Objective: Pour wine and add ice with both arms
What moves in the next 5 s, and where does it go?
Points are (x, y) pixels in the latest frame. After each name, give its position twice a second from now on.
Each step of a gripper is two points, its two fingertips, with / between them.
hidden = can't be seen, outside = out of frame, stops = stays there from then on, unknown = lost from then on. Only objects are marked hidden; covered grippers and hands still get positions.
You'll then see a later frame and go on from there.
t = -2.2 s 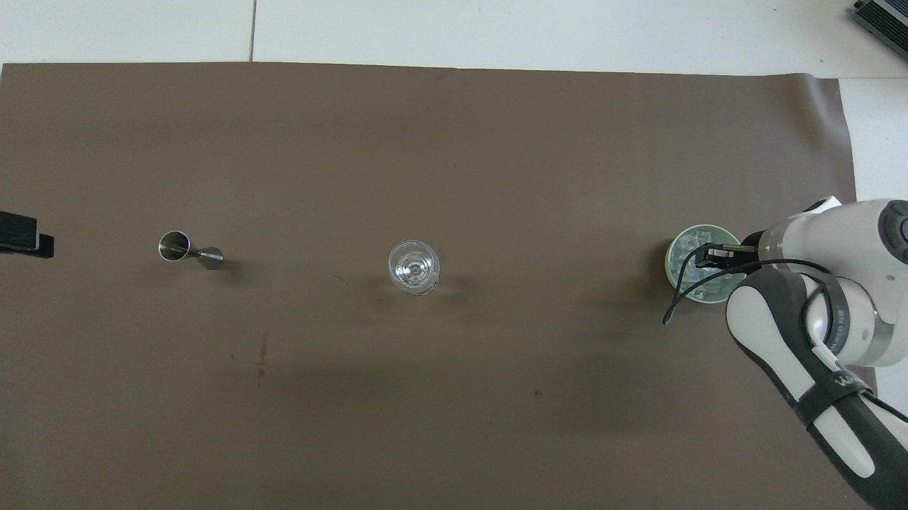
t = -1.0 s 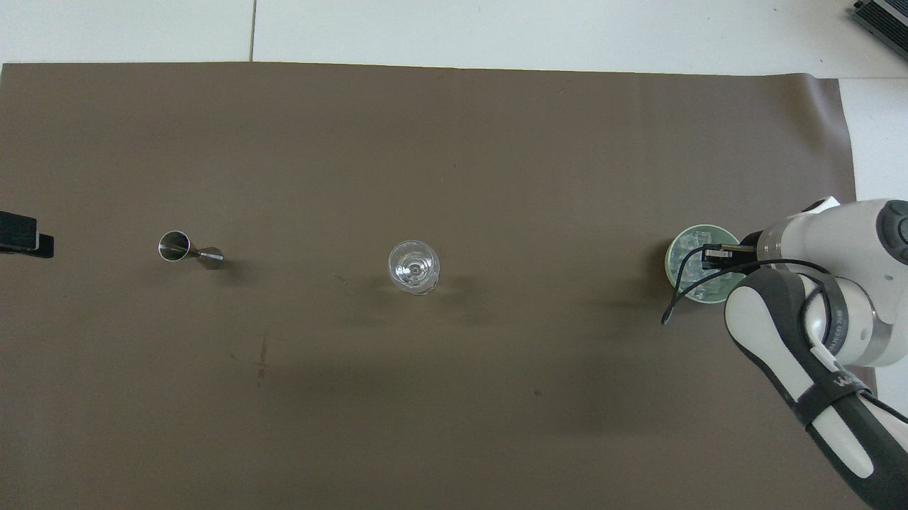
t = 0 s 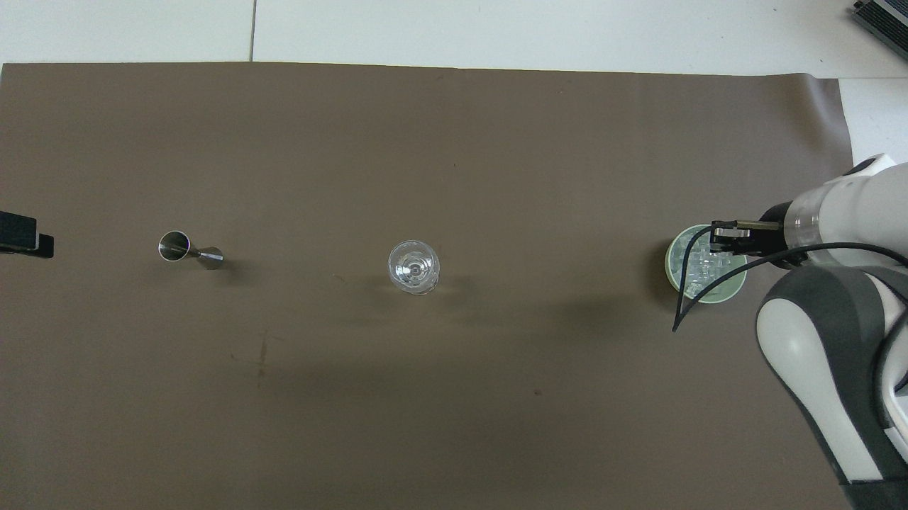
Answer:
clear ice cube: (728, 261) hidden hidden hidden (413, 272) (410, 269) (409, 266) hidden (414, 265) stops
robot's right gripper: (727, 246)/(712, 244) (621, 251)/(606, 247) (513, 262)/(498, 256) (446, 252)/(433, 244) (420, 262)/(407, 255) (419, 260)/(407, 254) (418, 257)/(405, 249) (425, 270)/(381, 246) (455, 250)/(397, 221) (570, 227)/(506, 201) (633, 231)/(565, 204)

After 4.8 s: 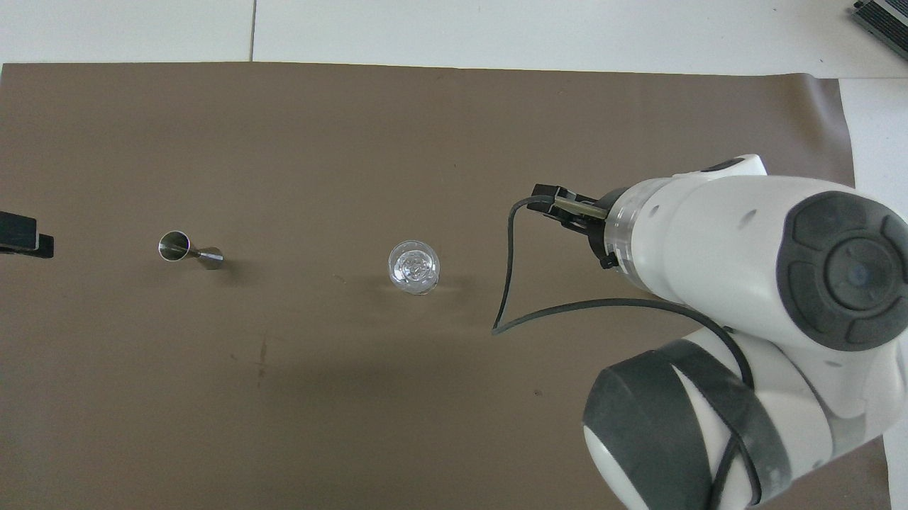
robot's right gripper: (614, 232)/(547, 204) (721, 228)/(648, 205) (869, 244)/(784, 230) (895, 263)/(809, 248) outside/(827, 264) (905, 276)/(820, 265) stops

